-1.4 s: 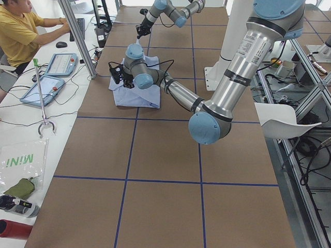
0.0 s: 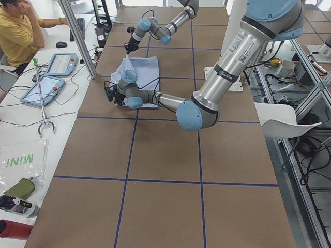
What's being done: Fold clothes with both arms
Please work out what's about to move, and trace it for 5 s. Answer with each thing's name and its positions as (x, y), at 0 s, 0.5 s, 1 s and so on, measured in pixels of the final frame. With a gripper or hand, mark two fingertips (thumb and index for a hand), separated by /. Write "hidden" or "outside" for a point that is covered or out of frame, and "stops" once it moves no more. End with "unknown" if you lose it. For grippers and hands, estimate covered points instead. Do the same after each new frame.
light blue shirt: (137, 83) (137, 83) (137, 83) (137, 83) (137, 83) (137, 83) (137, 83) (146, 78) (157, 73) (167, 68) (172, 68)
hand on the left: (21, 6)/(23, 2) (21, 6)/(23, 2) (22, 6)/(24, 2) (30, 7)/(34, 3) (41, 17)/(45, 15) (51, 28)/(56, 29) (61, 40)/(67, 44) (64, 39)/(69, 42) (67, 37)/(72, 40) stops
hand on the right: (68, 23)/(73, 22) (68, 23)/(73, 22) (68, 23)/(73, 22) (68, 23)/(73, 22) (61, 27)/(64, 28) (52, 32)/(53, 34) (43, 37)/(42, 41) (44, 38)/(44, 41) (45, 39)/(47, 41) (47, 40)/(50, 41) (47, 40)/(50, 41)
robot's left gripper: (116, 103)/(116, 103) (116, 108)/(115, 104) (117, 108)/(114, 99) (119, 107)/(116, 98) (119, 106)/(116, 96) (119, 107)/(116, 98) (119, 109)/(116, 100) (119, 109)/(116, 100) (119, 107)/(117, 98) (129, 96)/(126, 87) (149, 85)/(145, 76)
robot's right gripper: (128, 53)/(128, 53) (127, 53)/(127, 53) (125, 50)/(131, 51) (143, 54)/(149, 55) (151, 56)/(157, 56) (153, 57)/(159, 57) (154, 58)/(158, 58) (156, 57)/(156, 57) (168, 54)/(168, 54) (197, 50)/(197, 50) (211, 47)/(212, 45)

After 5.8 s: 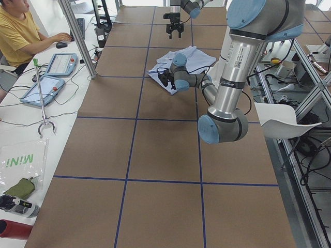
light blue shirt: (180, 68) (180, 68) (180, 68) (177, 69) (172, 71) (162, 76) (157, 79) stops
hand on the left: (66, 35)/(72, 38) (65, 37)/(70, 41) (63, 40)/(68, 44) stops
hand on the right: (47, 40)/(50, 41) (45, 39)/(47, 42) (44, 38)/(43, 42) stops
robot's left gripper: (172, 89)/(166, 81) (174, 93)/(169, 86) (174, 94)/(170, 88) (169, 91)/(169, 91) (146, 87)/(146, 87) (122, 84)/(122, 84) (128, 86)/(126, 77) (138, 94)/(137, 81) (140, 100)/(139, 88) (140, 103)/(139, 90) (140, 103)/(139, 91)
robot's right gripper: (171, 40)/(180, 39) (164, 39)/(172, 39) (161, 41)/(170, 40) (160, 41)/(168, 41) (159, 41)/(167, 41) (158, 40)/(166, 41) (158, 46)/(166, 46) (168, 59)/(172, 55) (179, 66)/(177, 59) (184, 70)/(180, 62) (187, 71)/(183, 63)

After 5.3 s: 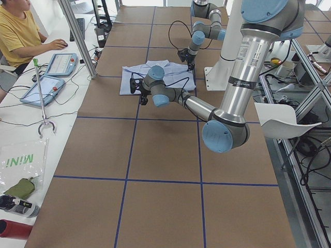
hand on the right: (44, 38)/(42, 42) (44, 38)/(42, 42) (44, 38)/(42, 42) (44, 38)/(42, 42) (44, 38)/(42, 42) (44, 38)/(42, 42) (44, 38)/(42, 42) (44, 38)/(42, 42) (44, 38)/(42, 42) (44, 38)/(42, 42) (52, 34)/(52, 37)
robot's right gripper: (188, 71)/(183, 63) (187, 72)/(182, 63) (185, 72)/(181, 63) (181, 68)/(177, 59) (182, 61)/(178, 53) (184, 59)/(181, 51) (185, 57)/(182, 49) (176, 63)/(173, 54) (165, 68)/(162, 60) (160, 69)/(157, 60) (162, 57)/(158, 49)

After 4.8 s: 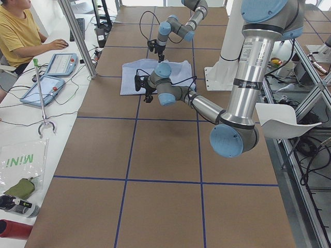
hand on the right: (44, 38)/(42, 42) (60, 30)/(62, 31) (77, 22)/(82, 20) stops
robot's left gripper: (145, 100)/(144, 87) (145, 100)/(144, 87) (145, 99)/(144, 87) (145, 99)/(144, 86) (145, 99)/(144, 86) (145, 98)/(144, 85) (145, 98)/(144, 85) (145, 97)/(144, 84) (145, 96)/(144, 83) (146, 94)/(145, 81) (155, 88)/(151, 75)
robot's right gripper: (160, 63)/(156, 55) (164, 54)/(161, 46) (171, 58)/(173, 51) (175, 62)/(182, 59) (178, 64)/(186, 63) (179, 64)/(187, 63) (181, 65)/(189, 64) (182, 66)/(189, 65) (185, 66)/(186, 66) (185, 65)/(185, 65) (187, 64)/(187, 64)

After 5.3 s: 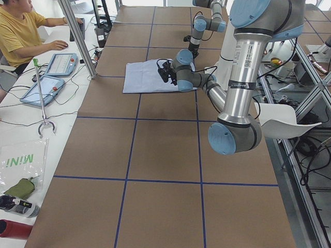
light blue shirt: (159, 76) (159, 76) (159, 76) (159, 76) (159, 76) (159, 76) (159, 76) (158, 76) (157, 75) (155, 74) (152, 74)
robot's left gripper: (172, 83)/(165, 72) (189, 87)/(181, 78) (196, 89)/(188, 80) (198, 90)/(191, 82) (199, 90)/(194, 84) (199, 90)/(194, 85) (195, 87)/(195, 87) (194, 80)/(194, 80) (195, 69)/(195, 69) (181, 61)/(181, 61) (160, 65)/(160, 64)
robot's right gripper: (189, 64)/(189, 64) (189, 64)/(189, 64) (189, 64)/(189, 64) (189, 64)/(189, 64) (189, 64)/(189, 64) (189, 64)/(189, 64) (189, 64)/(189, 64) (189, 63)/(190, 63) (190, 53)/(190, 53) (178, 46)/(179, 46) (162, 46)/(162, 46)

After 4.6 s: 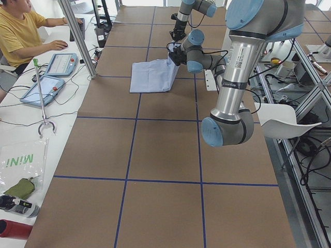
robot's left gripper: (176, 61)/(176, 61) (156, 66)/(156, 66) (144, 74)/(144, 74) (131, 85)/(129, 82) (125, 91)/(121, 80) (125, 98)/(124, 85) (123, 122)/(129, 110) (121, 149)/(130, 135) (125, 167)/(135, 151) (132, 173)/(140, 156) (133, 174)/(141, 157)
robot's right gripper: (174, 46)/(175, 46) (159, 47)/(159, 47) (148, 54)/(148, 54) (135, 61)/(137, 60) (122, 52)/(131, 49) (128, 40)/(134, 36) (139, 19)/(142, 16) (150, 6)/(151, 3) (159, 1)/outside (163, 2)/outside (163, 4)/outside

